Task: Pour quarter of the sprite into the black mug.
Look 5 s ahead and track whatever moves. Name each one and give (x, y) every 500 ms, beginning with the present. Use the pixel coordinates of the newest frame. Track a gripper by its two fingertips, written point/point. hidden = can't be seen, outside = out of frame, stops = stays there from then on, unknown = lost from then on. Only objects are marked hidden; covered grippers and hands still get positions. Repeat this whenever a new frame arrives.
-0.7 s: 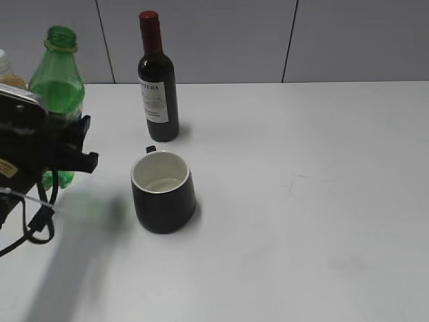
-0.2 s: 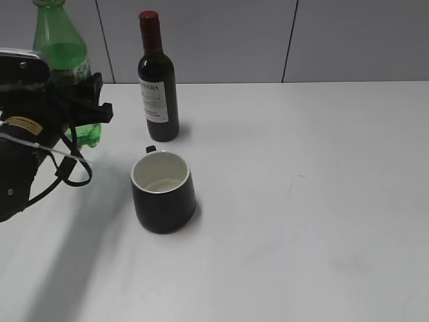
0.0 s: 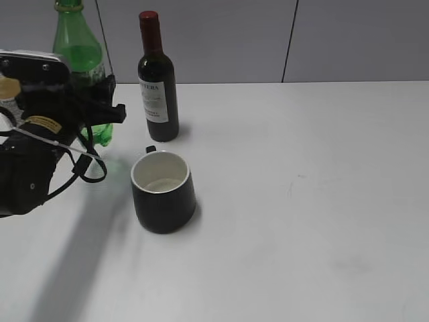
green Sprite bottle: (83, 72) (90, 89) (95, 99) (97, 100) stops
robot's left gripper: (78, 77)/(108, 81) (95, 98)/(123, 100) (90, 100)/(117, 101) (88, 99)/(125, 101) (78, 108)/(118, 111) (63, 122)/(104, 127) (20, 117)/(66, 123) (14, 125)/(58, 136) (2, 95)/(41, 109) outside outside

